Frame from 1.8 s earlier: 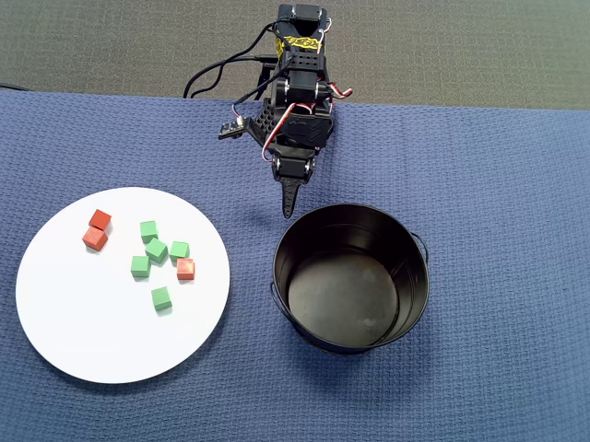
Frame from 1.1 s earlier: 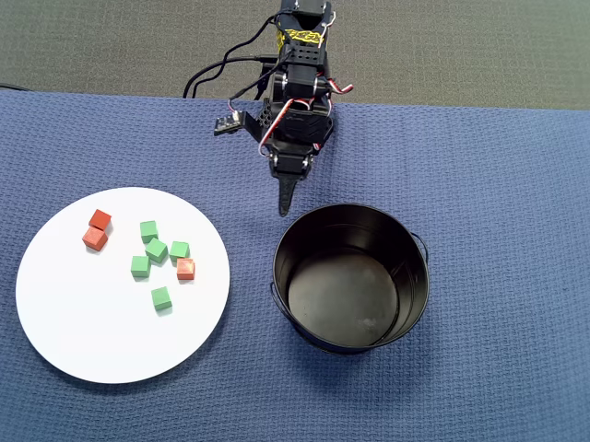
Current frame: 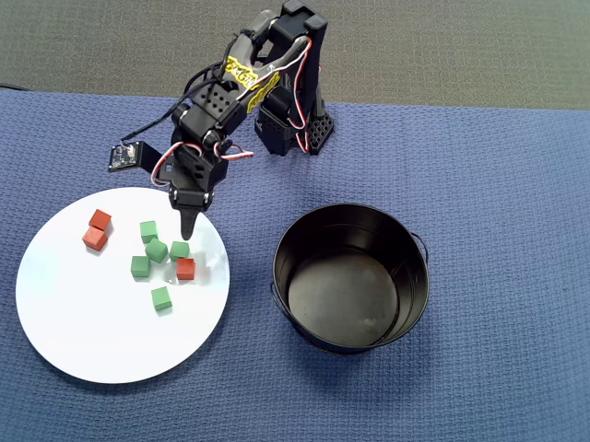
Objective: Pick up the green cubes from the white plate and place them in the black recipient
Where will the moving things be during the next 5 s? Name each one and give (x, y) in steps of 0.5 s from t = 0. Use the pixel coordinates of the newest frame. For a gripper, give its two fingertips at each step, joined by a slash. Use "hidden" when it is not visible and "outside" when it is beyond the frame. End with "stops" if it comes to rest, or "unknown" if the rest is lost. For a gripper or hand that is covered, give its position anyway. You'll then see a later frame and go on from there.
green cube: (179, 250) (179, 250) (179, 250) (179, 250) (179, 251) (179, 252) (180, 252) (192, 230) (204, 207) (248, 225) (313, 271)
gripper: (187, 218)/(186, 231) (184, 227)/(181, 241) (180, 233)/(173, 253) (176, 240)/(169, 258) (177, 242)/(170, 258) (182, 246)/(177, 259) (184, 249)/(182, 255) (182, 245)/(181, 248) (184, 202)/(182, 205) (292, 226)/(292, 228) (349, 245)/(355, 262)

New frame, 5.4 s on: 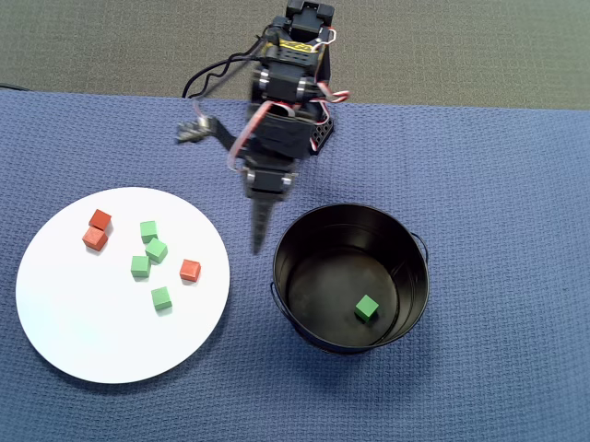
gripper: (254, 230)/(255, 248) (207, 233)/(204, 251) (181, 236)/(174, 255) (171, 247)/(174, 269) (153, 267)/(169, 285) (146, 280)/(160, 299) (148, 286)/(164, 314) (154, 291)/(167, 319) (157, 295)/(168, 322) (156, 297)/(165, 319) (155, 297)/(157, 301)

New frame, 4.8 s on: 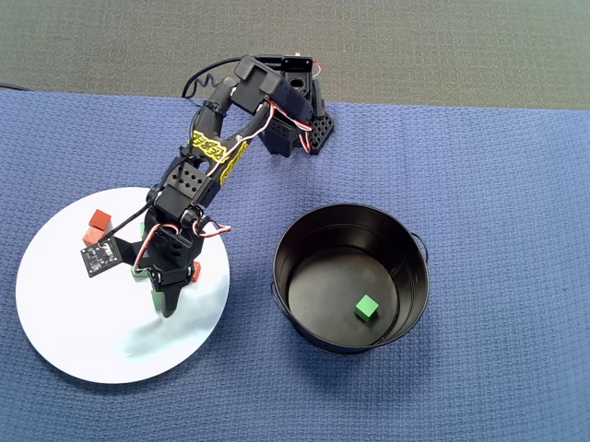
green cube: (366, 308) (366, 308) (366, 308) (366, 308) (369, 317) (373, 331) stops
green cube: (161, 298) (165, 276) (169, 253) (248, 236) (336, 255) (348, 268) stops
gripper: (156, 297)/(161, 308) (153, 301)/(154, 304) (163, 261)/(163, 264) (249, 236)/(249, 239) (352, 252)/(358, 263) (327, 252)/(335, 272) (286, 258)/(289, 278) (204, 251)/(199, 274) (144, 238)/(143, 264) (122, 241)/(125, 267) (118, 252)/(117, 280)

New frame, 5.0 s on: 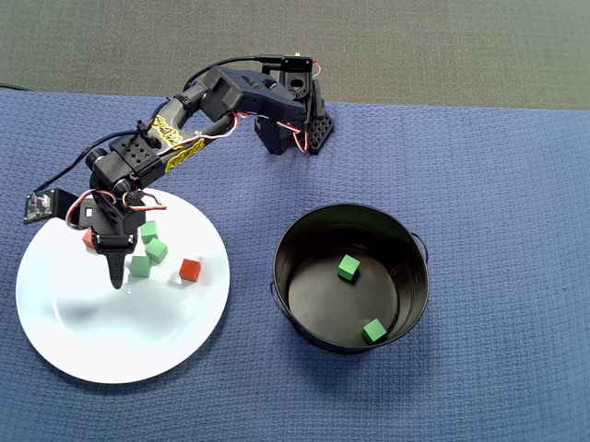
green cube: (140, 266) (140, 266) (140, 266) (140, 266) (156, 265) (233, 262) (311, 258) (382, 292) (371, 271) stops
gripper: (118, 252)/(117, 280) (138, 258)/(137, 286) (139, 261)/(138, 285) (141, 263)/(140, 279) (134, 264)/(133, 267) (134, 219)/(132, 222) (296, 243)/(296, 246) (338, 255)/(348, 282) (171, 228)/(169, 254) (140, 232)/(130, 261) (158, 228)/(146, 255)

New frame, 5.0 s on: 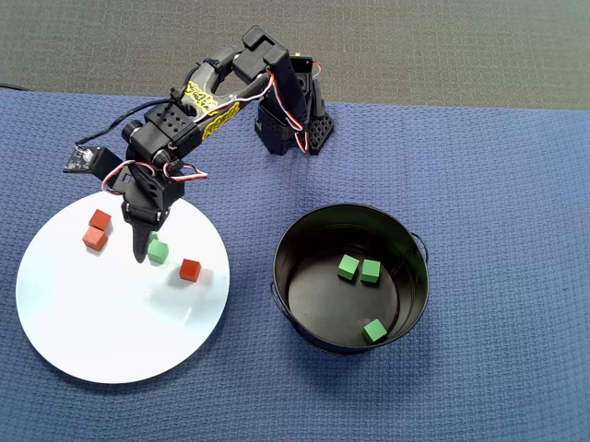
green cube: (158, 251) (158, 251) (159, 252) (159, 252) (159, 252) (159, 252) (159, 251) (158, 247) (149, 232) (207, 230) (313, 282)
gripper: (158, 228)/(146, 255) (168, 230)/(157, 258) (163, 240)/(152, 267) (162, 243)/(152, 270) (158, 248)/(149, 272) (158, 247)/(153, 259) (160, 248)/(157, 255) (159, 248)/(158, 251) (154, 239)/(153, 242) (187, 220)/(185, 223) (330, 259)/(330, 263)

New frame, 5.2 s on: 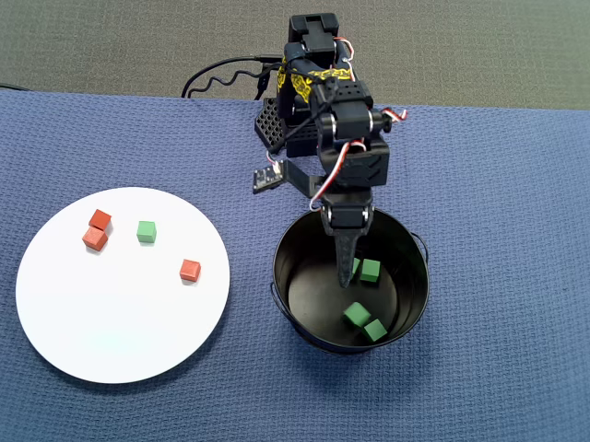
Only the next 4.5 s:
gripper: (344, 259)/(346, 277) (217, 225)/(213, 248) (159, 210)/(153, 244) (165, 206)/(153, 236) (152, 214)/(149, 244) (154, 219)/(155, 248) (149, 225)/(151, 254) (144, 229)/(146, 256) (148, 228)/(150, 248) (148, 230)/(149, 233)

